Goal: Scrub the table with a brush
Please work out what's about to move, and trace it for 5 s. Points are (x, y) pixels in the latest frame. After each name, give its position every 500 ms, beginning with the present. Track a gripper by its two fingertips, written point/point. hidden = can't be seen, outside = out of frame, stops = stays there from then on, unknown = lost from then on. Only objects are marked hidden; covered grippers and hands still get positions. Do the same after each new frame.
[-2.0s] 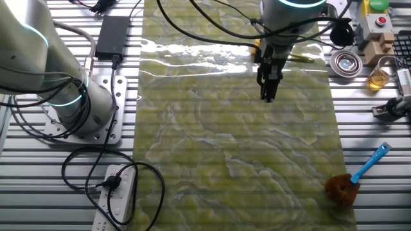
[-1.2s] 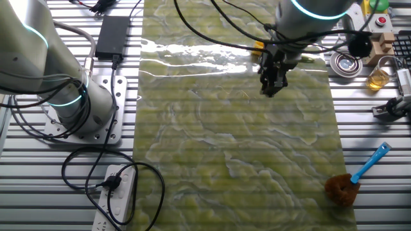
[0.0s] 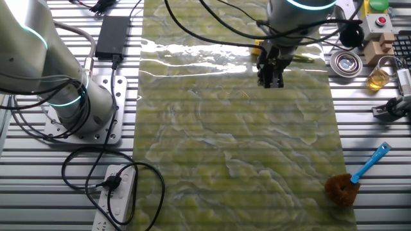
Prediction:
black robot gripper: (261, 85)/(267, 88) (277, 87)/(284, 90) (296, 72)/(302, 76) (299, 64)/(305, 69) (297, 62)/(303, 67) (297, 63)/(304, 68) (297, 61)/(303, 66) (296, 57)/(302, 63) (296, 53)/(301, 60) (295, 51)/(300, 58) (294, 50)/(299, 57)

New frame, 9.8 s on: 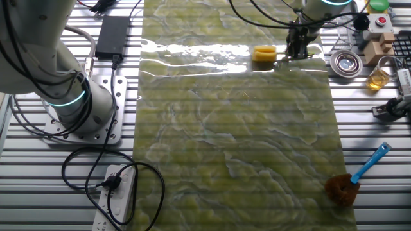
yellow sponge brush with green handle: (278, 53) (279, 55) (279, 55) (279, 57) (278, 59) (278, 58) (278, 58) (277, 58) (278, 59) (279, 61) (278, 64)

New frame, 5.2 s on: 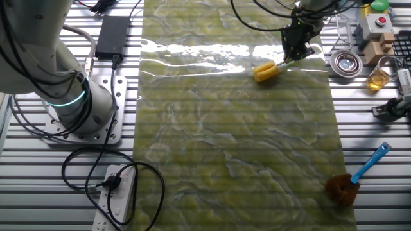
yellow sponge brush with green handle: (277, 65) (274, 68) (264, 72) (252, 75) (242, 76) (240, 77) (246, 81) (258, 80) (265, 76) (260, 69) (249, 69)
black robot gripper: (285, 59)/(288, 62) (281, 62)/(284, 65) (272, 66)/(275, 69) (260, 69)/(263, 73) (249, 70)/(253, 74) (247, 71)/(250, 74) (252, 74)/(255, 78) (264, 73)/(267, 76) (271, 69)/(274, 72) (267, 63)/(270, 66) (257, 63)/(260, 66)

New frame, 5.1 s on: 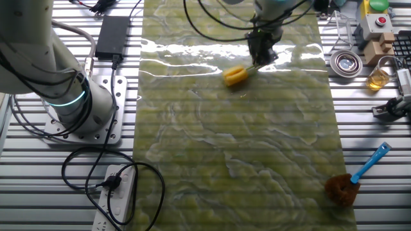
yellow sponge brush with green handle: (247, 70) (242, 79) (247, 84) (257, 84) (265, 80) (272, 72) (267, 67) (249, 71) (242, 79) (249, 82) (260, 83)
black robot gripper: (254, 64)/(258, 67) (249, 73)/(252, 76) (253, 77)/(256, 80) (263, 77)/(266, 80) (271, 72)/(274, 75) (277, 65)/(281, 68) (274, 61)/(277, 64) (256, 65)/(259, 69) (248, 72)/(251, 76) (254, 75)/(258, 78) (264, 76)/(267, 79)

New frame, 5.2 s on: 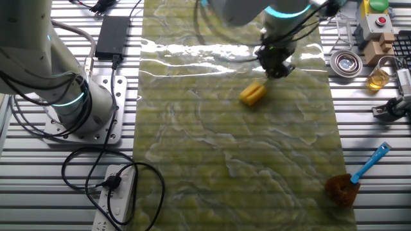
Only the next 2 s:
yellow sponge brush with green handle: (264, 84) (269, 77) (271, 69) (268, 67) (266, 66)
black robot gripper: (268, 76)/(271, 80) (273, 70)/(276, 73) (277, 62)/(280, 65) (272, 59)/(279, 67) (268, 56)/(277, 67)

